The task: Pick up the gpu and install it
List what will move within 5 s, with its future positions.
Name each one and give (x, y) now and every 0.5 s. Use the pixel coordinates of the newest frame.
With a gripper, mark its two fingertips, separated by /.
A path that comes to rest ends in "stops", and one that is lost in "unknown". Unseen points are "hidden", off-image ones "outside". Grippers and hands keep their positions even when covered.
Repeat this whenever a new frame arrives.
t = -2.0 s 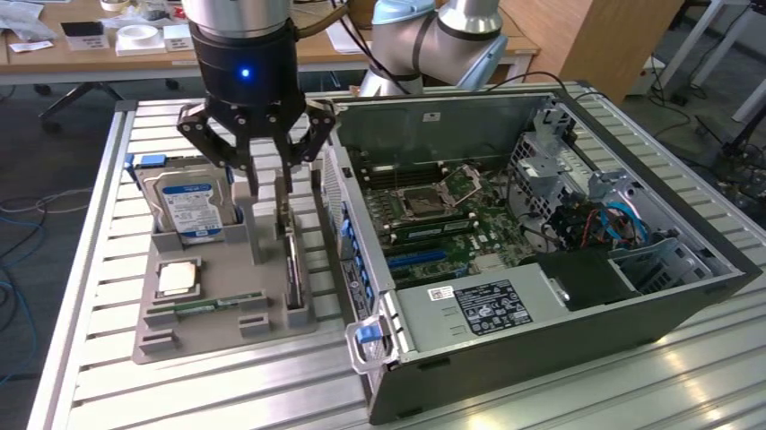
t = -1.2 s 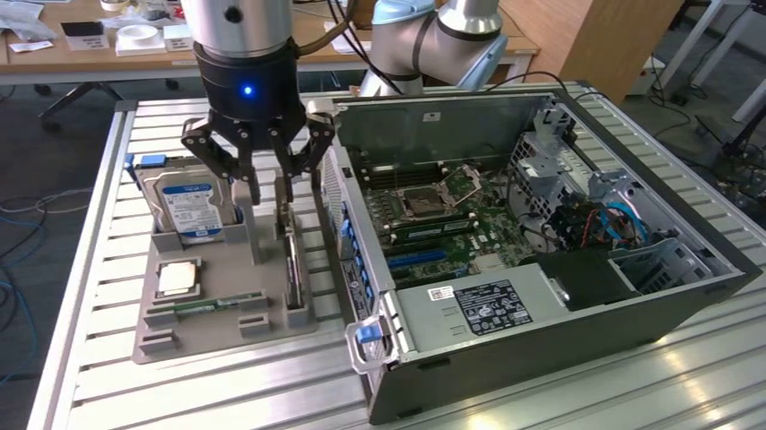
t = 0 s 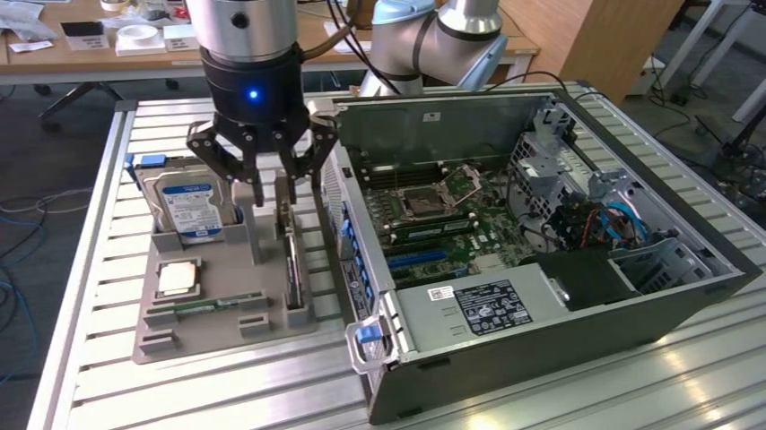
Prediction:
gripper: (291, 200)/(262, 203) (292, 203)/(263, 206) (293, 209)/(264, 211) (293, 214)/(265, 217) (293, 215)/(265, 217) (294, 218)/(266, 221) (294, 223)/(267, 226) (295, 228)/(267, 231) stops

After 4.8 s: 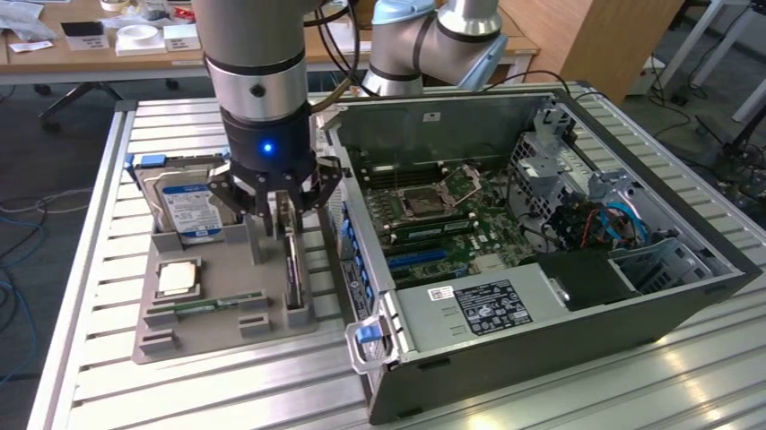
gripper: (299, 229)/(272, 232) (299, 232)/(272, 235) (299, 233)/(272, 236) (299, 234)/(273, 236) (300, 237)/(273, 240) (300, 240)/(273, 243) (300, 242)/(274, 245) stops

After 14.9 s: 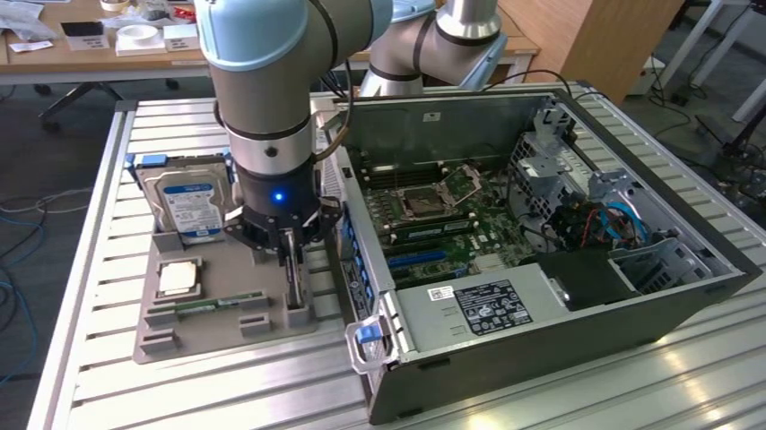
graphics card: (291, 259) (291, 256) (291, 253) (290, 250) (290, 247) (290, 242) (289, 238) (288, 234) (288, 229) (288, 224) (287, 220)
gripper: (298, 260)/(285, 262) (298, 258)/(284, 259) (297, 254)/(284, 256) (297, 251)/(283, 252) (297, 247)/(283, 249) (296, 243)/(282, 245) (296, 239)/(282, 241) (296, 234)/(281, 236) (295, 229)/(281, 231) (295, 225)/(280, 227) (294, 221)/(280, 222)

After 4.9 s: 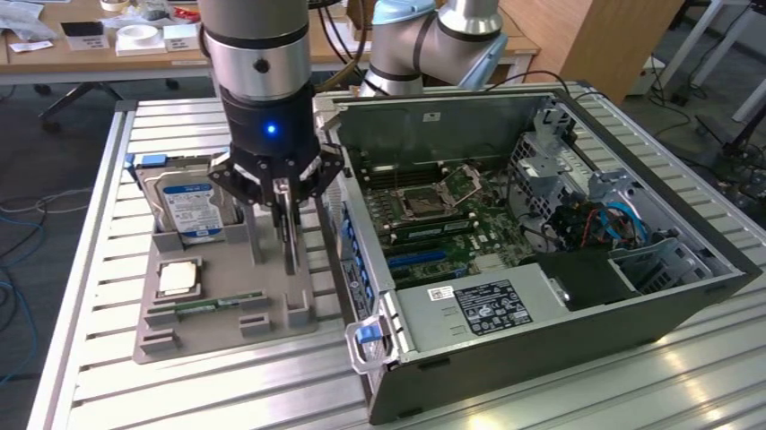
graphics card: (287, 221) (287, 217) (287, 214) (287, 211) (286, 207) (286, 204) (286, 201) (285, 197) (285, 194) (285, 189) (284, 184)
gripper: (295, 222)/(280, 223) (294, 218)/(279, 220) (294, 215)/(279, 216) (294, 211)/(278, 213) (293, 208)/(278, 210) (293, 206)/(278, 207) (293, 202)/(277, 204) (293, 199)/(277, 201) (292, 196)/(276, 197) (292, 193)/(276, 194) (292, 187)/(275, 189)

